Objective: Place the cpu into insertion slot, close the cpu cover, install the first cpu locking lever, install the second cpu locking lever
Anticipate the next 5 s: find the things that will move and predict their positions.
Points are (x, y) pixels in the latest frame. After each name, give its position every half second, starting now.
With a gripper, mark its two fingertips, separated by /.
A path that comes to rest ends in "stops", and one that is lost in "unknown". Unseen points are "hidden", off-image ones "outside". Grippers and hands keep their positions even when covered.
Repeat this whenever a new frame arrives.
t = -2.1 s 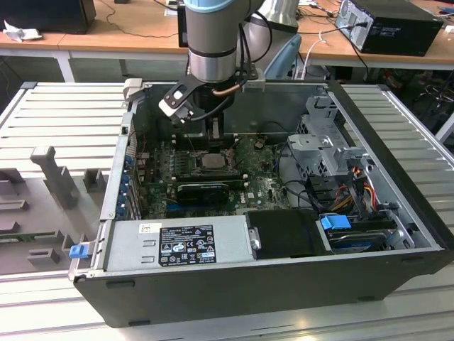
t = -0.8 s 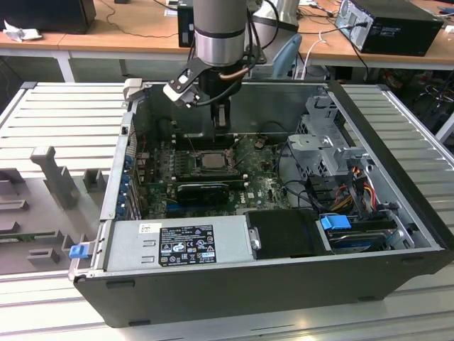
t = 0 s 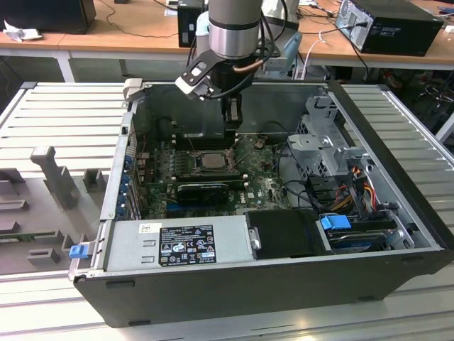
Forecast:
gripper: (230, 139)/(230, 139) (236, 138)/(236, 138) (240, 136)/(240, 136) (245, 134)/(245, 134) (254, 138)/(254, 138) (255, 140)/(255, 140) (258, 144)/(258, 143) (256, 146)/(256, 146) (255, 146)/(255, 146) (253, 146)/(253, 146) (252, 146)/(252, 146)

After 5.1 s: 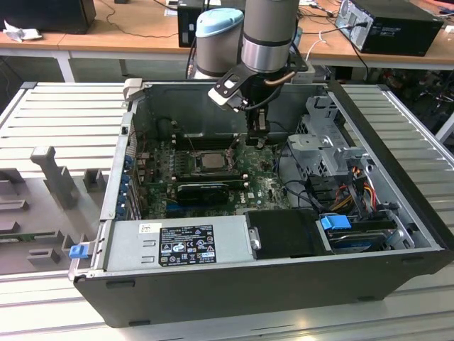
metal cpu socket cover: (231, 150) (231, 150) (230, 150) (230, 150) (230, 149) (230, 149) (229, 149) (227, 151) (223, 154) (219, 156) (216, 159)
metal cpu locking lever: (237, 158) (236, 157) (236, 156) (235, 156) (235, 156) (234, 155) (233, 155) (230, 157) (226, 159) (221, 162) (217, 165)
gripper: (251, 146)/(251, 146) (250, 146)/(250, 146) (249, 146)/(249, 146) (248, 146)/(248, 146) (247, 146)/(247, 146) (246, 146)/(246, 146) (245, 146)/(245, 146) (245, 146)/(245, 146) (244, 146)/(244, 146) (242, 146)/(242, 146) (235, 147)/(235, 147)

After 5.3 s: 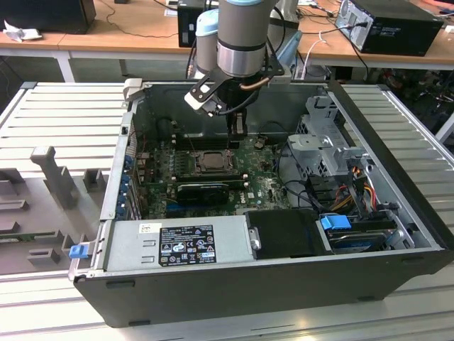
gripper: (233, 149)/(233, 149) (228, 153)/(228, 153) (218, 155)/(218, 154) (214, 155)/(214, 155) (212, 155)/(212, 155) (212, 154)/(212, 153) (212, 152)/(212, 152) (212, 150)/(212, 150) (212, 146)/(212, 146) (213, 140)/(213, 140) (213, 138)/(213, 138)

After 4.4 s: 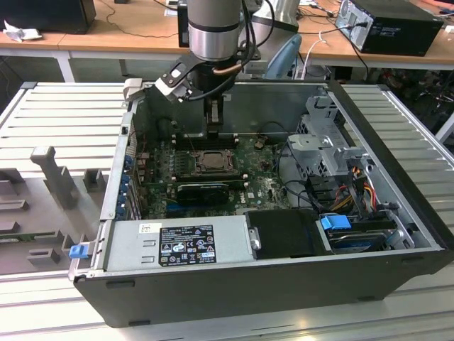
gripper: (212, 141)/(212, 141) (213, 138)/(213, 138) (213, 136)/(213, 135) (213, 133)/(213, 133) (213, 131)/(213, 131) (213, 125)/(213, 125) stops

